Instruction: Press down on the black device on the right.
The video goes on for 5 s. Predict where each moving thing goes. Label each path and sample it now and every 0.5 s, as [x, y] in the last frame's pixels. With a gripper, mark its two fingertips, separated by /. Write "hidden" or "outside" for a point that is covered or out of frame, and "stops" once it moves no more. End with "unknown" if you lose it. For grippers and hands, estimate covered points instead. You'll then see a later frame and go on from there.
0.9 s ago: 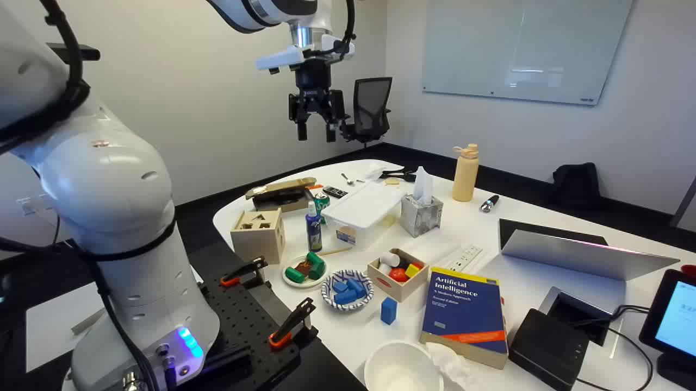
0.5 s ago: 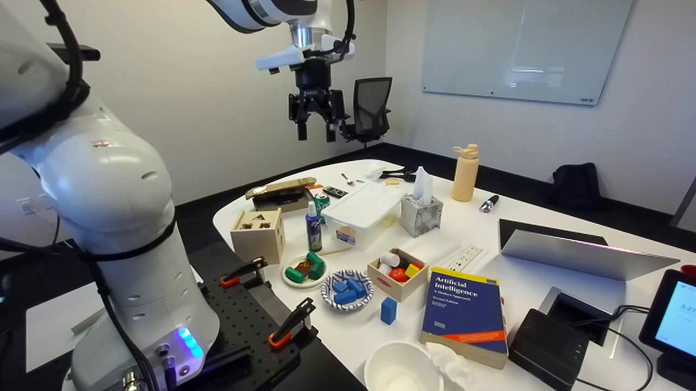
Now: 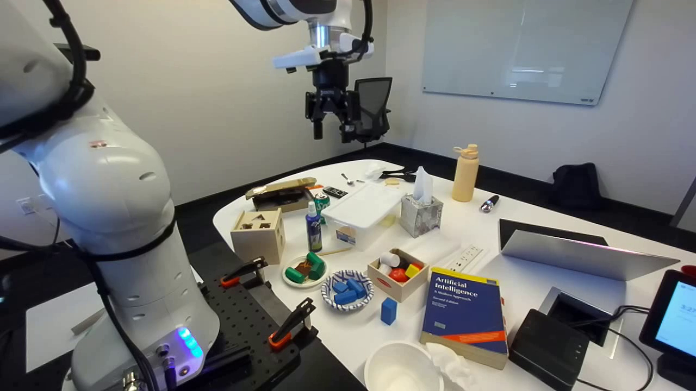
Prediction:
gripper: [346, 143]/[320, 139] [437, 134]/[409, 125] [520, 163]/[493, 146] [561, 236]/[535, 213] [544, 267]/[535, 257] [540, 295]/[540, 294] [532, 308]/[532, 308] [525, 314]/[525, 314] stops

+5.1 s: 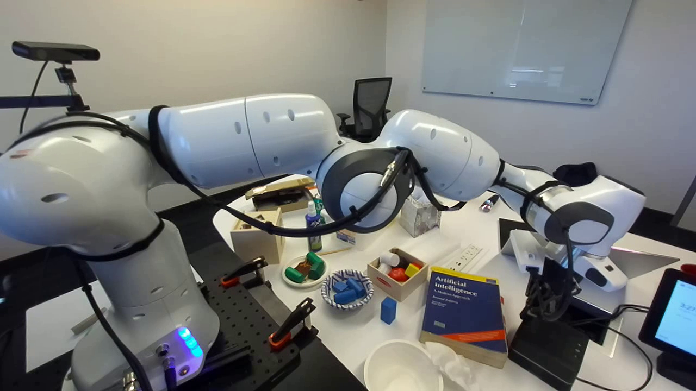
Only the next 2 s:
gripper: [524, 319]/[524, 319] [525, 321]/[525, 321] [524, 320]/[524, 320] [535, 312]/[535, 312] [548, 245]/[547, 243]

